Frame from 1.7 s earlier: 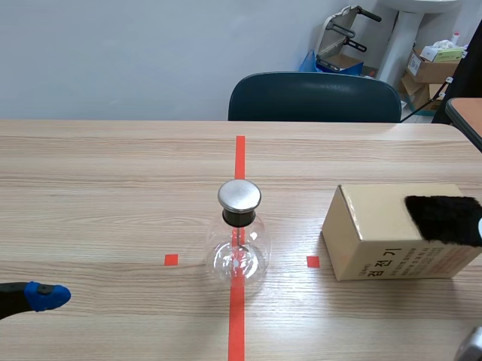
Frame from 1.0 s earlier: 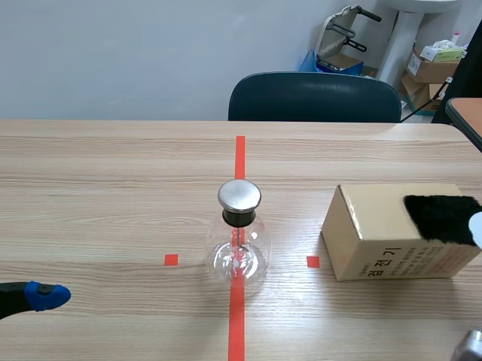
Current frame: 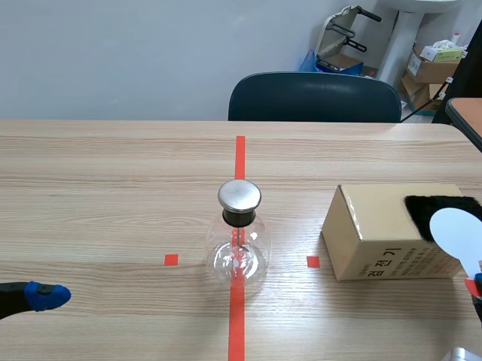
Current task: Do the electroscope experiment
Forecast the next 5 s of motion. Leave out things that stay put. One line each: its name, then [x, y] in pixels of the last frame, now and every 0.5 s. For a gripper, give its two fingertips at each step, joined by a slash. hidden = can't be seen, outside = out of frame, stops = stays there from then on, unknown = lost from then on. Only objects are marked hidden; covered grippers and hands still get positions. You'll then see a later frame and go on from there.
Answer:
white round paddle with red-taped handle: [462, 245] [462, 245] [462, 245] [457, 214] [439, 135] [380, 113] [324, 127] [312, 141] [311, 154] [309, 167] [309, 170]
robot's left gripper: [66, 303]/outside [67, 303]/outside [75, 300]/[80, 323] [152, 245]/[152, 245] [195, 240]/[195, 240] [193, 234]/[193, 234] [197, 246]/[197, 246] [202, 255]/[202, 255] stops
robot's right gripper: [480, 289]/outside [480, 289]/outside [480, 289]/outside outside [477, 152]/[478, 151] [396, 144]/[397, 144] [330, 161]/[331, 160] [333, 197]/[334, 196] [323, 201]/[323, 200] stops

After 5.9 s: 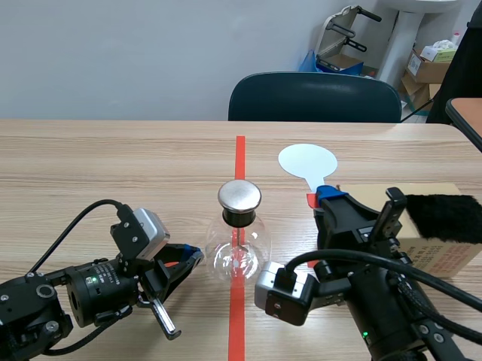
white round paddle with red-taped handle: [309, 170] [309, 170] [309, 170] [308, 170] [258, 185] [233, 195] [254, 186] [331, 170] [329, 169] [303, 172] [254, 187]
robot's right gripper: [322, 201]/[322, 200] [322, 201]/[322, 200] [322, 201]/[322, 200] [322, 201]/[322, 200] [278, 215]/[279, 215] [256, 228]/[256, 227] [271, 220]/[271, 219] [345, 197]/[346, 196] [374, 196]/[375, 195] [326, 200]/[326, 199] [270, 220]/[270, 219]

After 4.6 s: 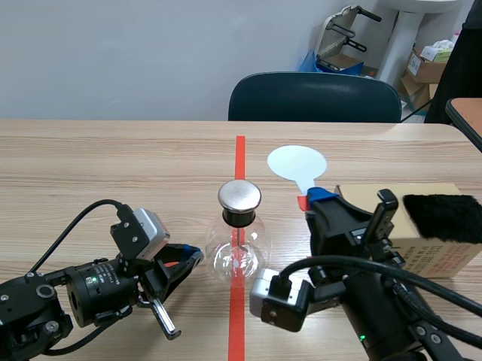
white round paddle with red-taped handle: [298, 172] [243, 190] [240, 192] [309, 172] [355, 167] [363, 166] [363, 166] [339, 171] [300, 179] [260, 187] [244, 190]
robot's right gripper: [312, 203]/[312, 202] [267, 221]/[267, 221] [264, 223]/[264, 222] [318, 202]/[318, 201] [368, 196]/[368, 195] [368, 196]/[369, 195] [368, 196]/[369, 195] [365, 196]/[365, 195] [304, 206]/[304, 205] [269, 221]/[269, 220] [267, 222]/[267, 221]

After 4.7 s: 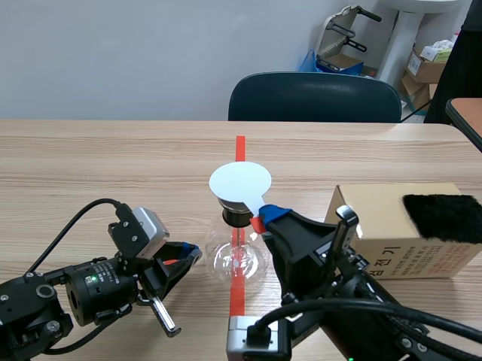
white round paddle with red-taped handle: [244, 190] [244, 190] [244, 190] [244, 190] [244, 190] [244, 190] [244, 190] [246, 189] [255, 186] [277, 180] [300, 174]
robot's right gripper: [267, 222]/[267, 221] [267, 222]/[267, 221] [267, 222]/[267, 221] [267, 222]/[267, 221] [267, 222]/[267, 221] [267, 222]/[267, 221] [267, 222]/[267, 221] [267, 222]/[267, 221] [285, 213]/[285, 212] [362, 197]/[362, 196] [375, 197]/[375, 196]

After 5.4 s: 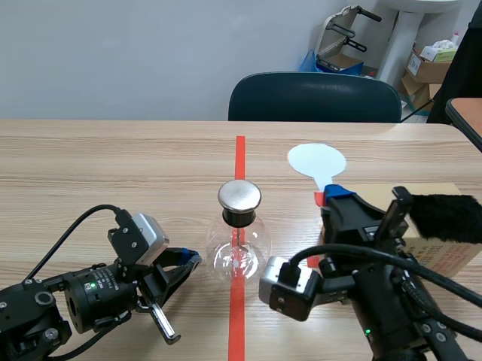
white round paddle with red-taped handle: [318, 169] [279, 180] [249, 188] [271, 182] [349, 167] [343, 169] [282, 178] [242, 191] [236, 194] [256, 187] [313, 171]
robot's right gripper: [327, 200]/[327, 199] [276, 217]/[276, 216] [271, 220]/[271, 219] [283, 214]/[283, 213] [360, 197]/[360, 196] [359, 197]/[359, 196] [295, 209]/[295, 208] [263, 224]/[263, 224] [261, 226]/[261, 225] [269, 221]/[269, 220] [327, 200]/[327, 199]

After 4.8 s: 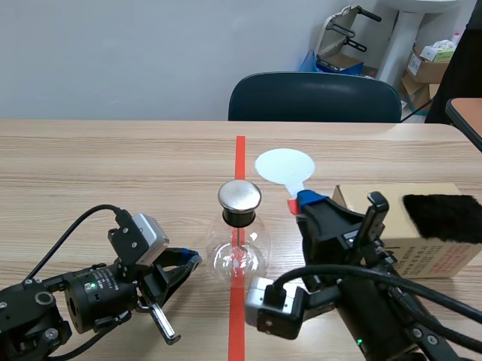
white round paddle with red-taped handle: [287, 175] [342, 167] [356, 167] [356, 167] [356, 167] [356, 167] [355, 167] [369, 185] [387, 208] [388, 223] [386, 235]
robot's left gripper: [200, 259]/[200, 259] [200, 259]/[200, 259] [200, 259]/[200, 259] [200, 259]/[200, 259] [200, 259]/[200, 259] [200, 259]/[200, 259] [200, 259]/[200, 259] [197, 257]/[200, 261] [148, 250]/[158, 279] [98, 289]/[97, 334] [70, 316]/outside
robot's right gripper: [302, 206]/[302, 206] [355, 197]/[355, 196] [363, 197]/[363, 196] [363, 197]/[363, 196] [363, 197]/[363, 196] [363, 197]/[363, 196] [362, 197]/[362, 196] [375, 229]/[375, 228] [412, 237]/[413, 236] [405, 270]/[406, 269] [404, 270]/[405, 269]

